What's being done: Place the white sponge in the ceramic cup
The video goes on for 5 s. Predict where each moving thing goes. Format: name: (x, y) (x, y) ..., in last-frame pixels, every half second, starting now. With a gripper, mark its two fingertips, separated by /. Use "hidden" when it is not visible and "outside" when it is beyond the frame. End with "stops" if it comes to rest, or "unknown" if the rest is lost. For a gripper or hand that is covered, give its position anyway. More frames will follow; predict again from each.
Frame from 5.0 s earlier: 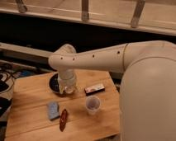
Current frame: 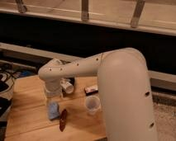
robot's right gripper: (46, 106)/(62, 100) (46, 107)/(62, 101) (46, 109)/(62, 102) (46, 110)/(61, 103) (46, 111)/(62, 105) (47, 113)/(62, 106) (47, 113)/(62, 107) (50, 112)/(60, 108) (56, 107)/(58, 106) (49, 110)/(58, 105) (43, 113)/(60, 104)

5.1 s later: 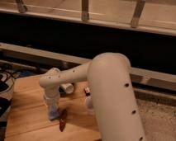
blue-grey sponge: (54, 111) (55, 110) (55, 110) (56, 109) (57, 108) (58, 108) (59, 107) (60, 106) (61, 106) (62, 105) (62, 105)
robot's right gripper: (43, 114)/(61, 104) (42, 115)/(60, 106) (43, 117)/(60, 107) (43, 117)/(60, 107) (47, 117)/(57, 111) (51, 114)/(53, 113) (52, 114)/(53, 113) (52, 113)/(53, 112) (53, 110)/(54, 109) (59, 107)/(60, 106) (61, 104)/(63, 103)

